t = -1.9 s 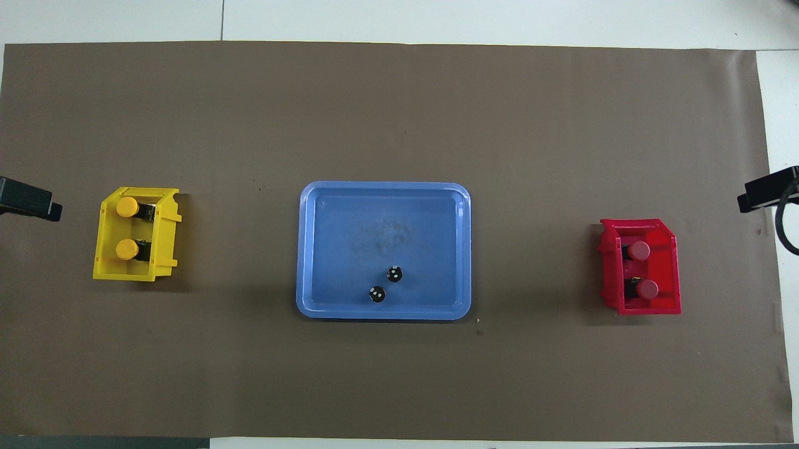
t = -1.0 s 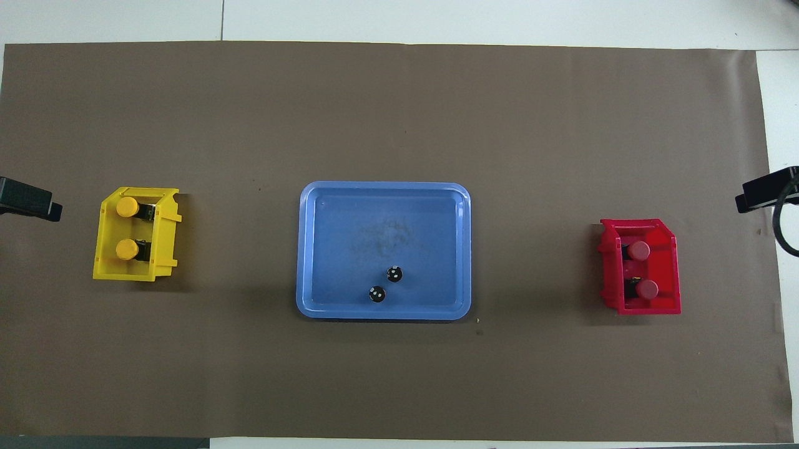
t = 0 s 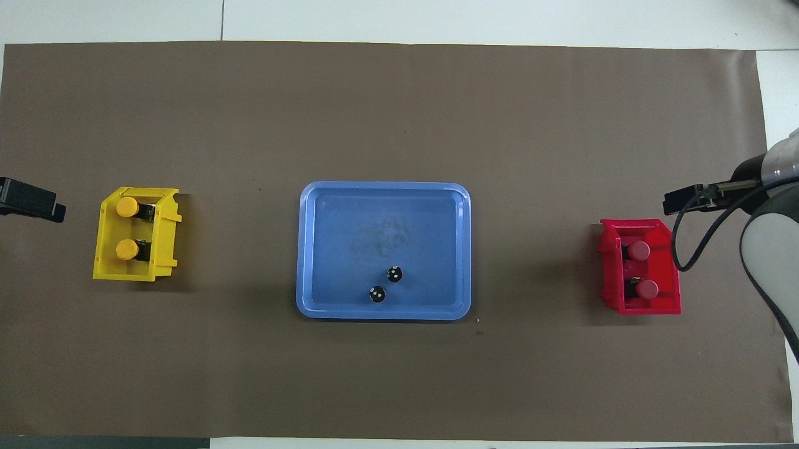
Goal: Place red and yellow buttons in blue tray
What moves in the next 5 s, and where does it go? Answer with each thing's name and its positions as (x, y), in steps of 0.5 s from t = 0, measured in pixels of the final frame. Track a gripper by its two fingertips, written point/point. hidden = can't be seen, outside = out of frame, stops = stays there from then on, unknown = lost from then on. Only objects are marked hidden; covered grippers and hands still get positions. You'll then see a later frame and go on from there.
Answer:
yellow button: (134, 208) (134, 208) (134, 208) (134, 208) (134, 208) (134, 208) (116, 198) (96, 186) (138, 184) (184, 187) (242, 198)
red button: (635, 251) (635, 251) (635, 251) (635, 251) (635, 251) (635, 251) (635, 251) (635, 251) (626, 230) (546, 197) hidden
robot's left gripper: (56, 213)/outside (74, 210)/(10, 208) (109, 206)/(55, 206) (128, 196)/(86, 196) (138, 201)/(102, 202) (142, 205)/(109, 206) (136, 204)/(115, 204) (94, 178)/(70, 179) (133, 176)/(108, 178) (194, 179)/(169, 182) (250, 190)/(227, 194)
robot's right gripper: (728, 202)/(669, 207) (667, 204)/(623, 208) (667, 230)/(632, 235) (664, 242)/(633, 247) (659, 245)/(629, 250) (654, 246)/(628, 251) (651, 247)/(628, 251) (649, 247)/(629, 251) (675, 222)/(652, 227) (514, 194)/(489, 195) (421, 210)/(400, 208)

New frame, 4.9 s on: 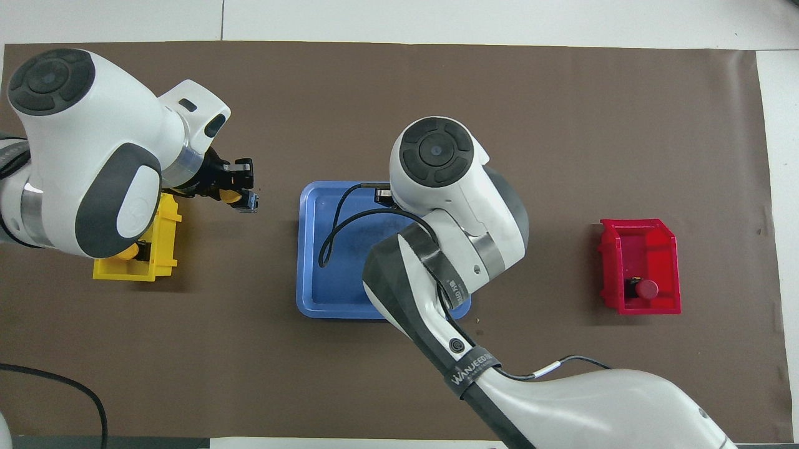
yellow button: (237, 197) (268, 202) (309, 211) (346, 218) (358, 221) stops
robot's left gripper: (244, 189)/(221, 193) (270, 194)/(248, 198) (315, 202)/(293, 206) (355, 211)/(333, 216) (364, 214)/(344, 219) (370, 211)/(336, 219) (331, 209)/(288, 217) (208, 183)/(162, 187) (150, 205)/(107, 204) (131, 222)/(94, 221) (125, 240)/(89, 240)
robot's right gripper: (427, 206)/(405, 204) (418, 220)/(397, 219) (437, 209)/(393, 205) (574, 202)/(521, 198) (669, 246)/(618, 248) (673, 266)/(629, 270) (672, 271)/(639, 275) (666, 278)/(635, 283) (660, 280)/(634, 284) (656, 283)/(632, 288) (653, 281)/(634, 284)

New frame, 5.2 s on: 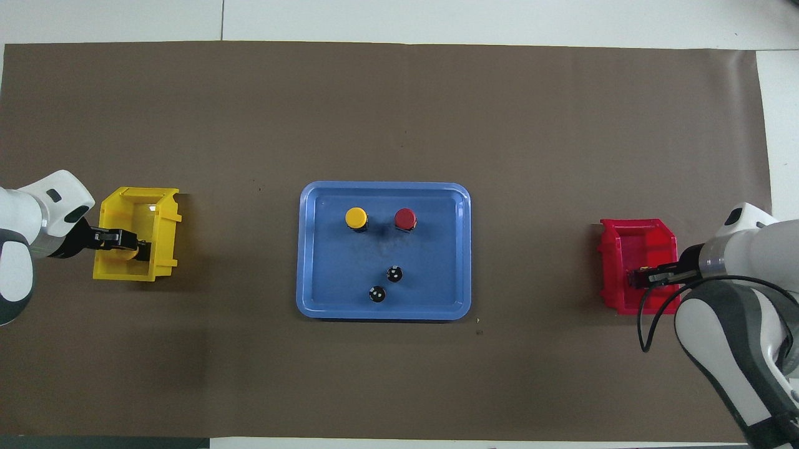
yellow button: (132, 249) (132, 249) (132, 249) (143, 226) (257, 223) (311, 223) (325, 223) stops
red button: (647, 281) (594, 230) (473, 215) (442, 221) (444, 227) stops
robot's left gripper: (131, 243)/(96, 243) (138, 246)/(105, 246) (134, 248)/(114, 248) (126, 224)/(103, 225) (264, 215)/(242, 219) (327, 216)/(306, 220) (329, 216)/(309, 220) (331, 217)/(310, 221) (320, 204)/(276, 212) (227, 187)/(175, 195) (135, 202)/(76, 207)
robot's right gripper: (662, 271)/(642, 276) (642, 218)/(618, 222) (464, 203)/(441, 203) (456, 212)/(435, 213) (456, 222)/(434, 223) (513, 183)/(463, 182) (631, 169)/(566, 166) (773, 193)/(701, 190) outside/(798, 217) outside/(789, 223) outside/(782, 222)

